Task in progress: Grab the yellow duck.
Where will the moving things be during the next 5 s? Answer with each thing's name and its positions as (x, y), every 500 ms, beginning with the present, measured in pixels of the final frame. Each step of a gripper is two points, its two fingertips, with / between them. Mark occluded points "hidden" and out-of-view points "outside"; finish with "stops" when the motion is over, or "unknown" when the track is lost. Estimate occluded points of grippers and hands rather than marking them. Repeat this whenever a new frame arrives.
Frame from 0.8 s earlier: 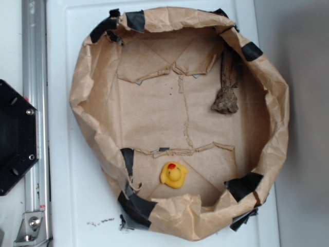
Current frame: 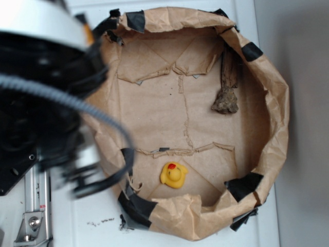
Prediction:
yellow rubber duck: (174, 175) (174, 175) (174, 175) (175, 178) (176, 181) (177, 182) hidden (170, 172) (183, 185) stops
robot's right gripper: (75, 86)/(93, 154) (155, 106)/(191, 148) (157, 127)/(183, 166) (163, 145)/(183, 186) (163, 142)/(183, 187) (161, 148)/(179, 191) (172, 159)/(186, 202) (197, 137)/(212, 179) (195, 122)/(213, 163) (184, 125)/(209, 167) (183, 148)/(210, 187)

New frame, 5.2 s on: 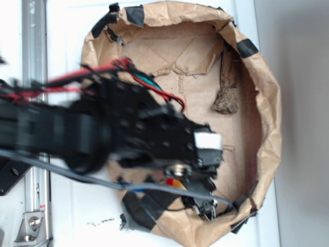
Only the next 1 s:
yellow rubber duck: (180, 185) (177, 177) (176, 140)
robot's right gripper: (186, 160)/(209, 199) (188, 179)/(201, 209) (187, 144)/(200, 175)

